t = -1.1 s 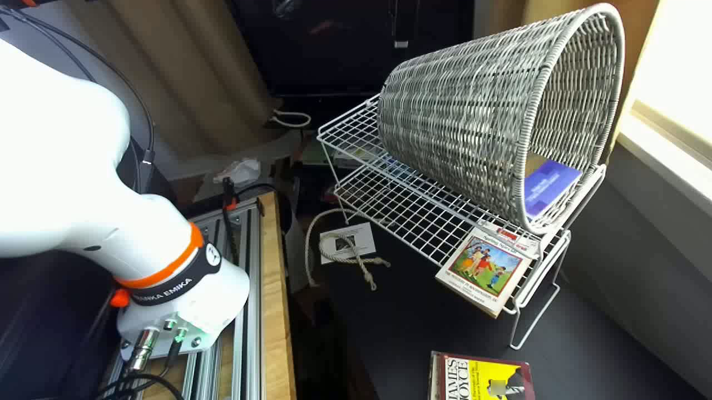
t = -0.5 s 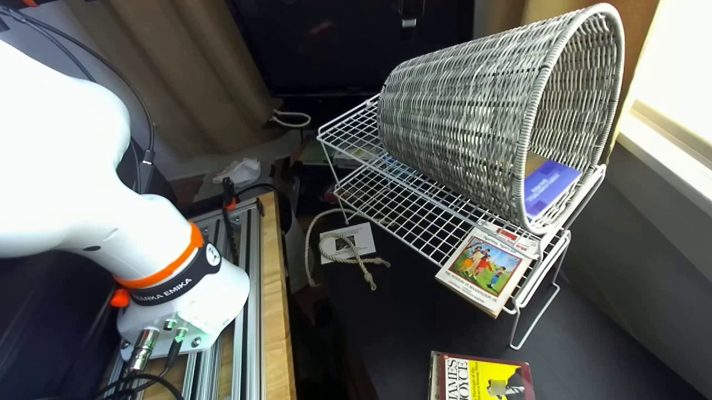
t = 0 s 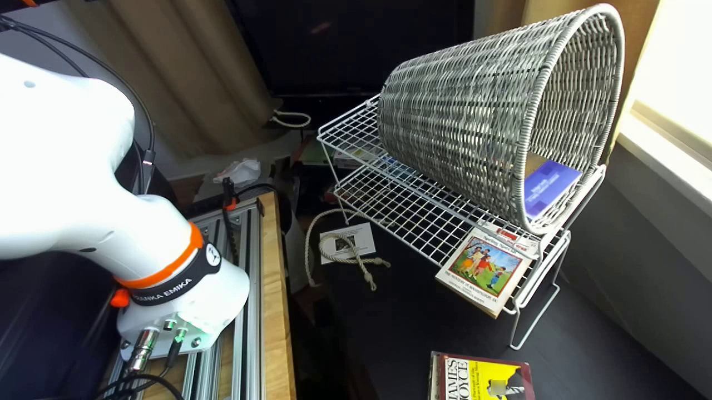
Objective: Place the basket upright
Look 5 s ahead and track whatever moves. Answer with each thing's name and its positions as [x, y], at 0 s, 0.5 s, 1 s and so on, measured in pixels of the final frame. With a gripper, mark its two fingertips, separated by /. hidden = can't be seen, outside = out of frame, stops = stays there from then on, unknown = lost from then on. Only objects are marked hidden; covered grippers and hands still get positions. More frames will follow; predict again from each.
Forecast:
gray wicker basket: [504, 116] [504, 116] [504, 116] [504, 116] [504, 116] [504, 116] [504, 116] [504, 116] [503, 113] [502, 106] [508, 89]
blue and brown book: [534, 179] [534, 179] [534, 179] [534, 179] [534, 179] [534, 179] [534, 179] [534, 179] [533, 177] [534, 169] [552, 149]
robot gripper: outside outside outside outside [568, 16]/[530, 0] [584, 37]/[540, 0] [572, 57]/[524, 4] [553, 70]/[513, 18] [535, 51]/[512, 26] [516, 24]/[507, 17] outside

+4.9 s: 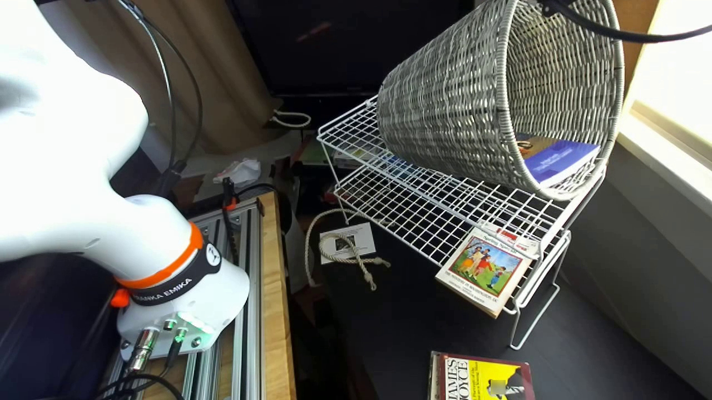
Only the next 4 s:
gray wicker basket: [504, 94] [521, 76] [522, 83] [542, 89] [559, 89] [570, 89] [557, 89] [547, 89] [538, 90]
blue and brown book: [543, 156] [576, 132] [580, 135] [607, 144] [637, 137] [653, 125] [638, 114] [616, 105] [602, 102]

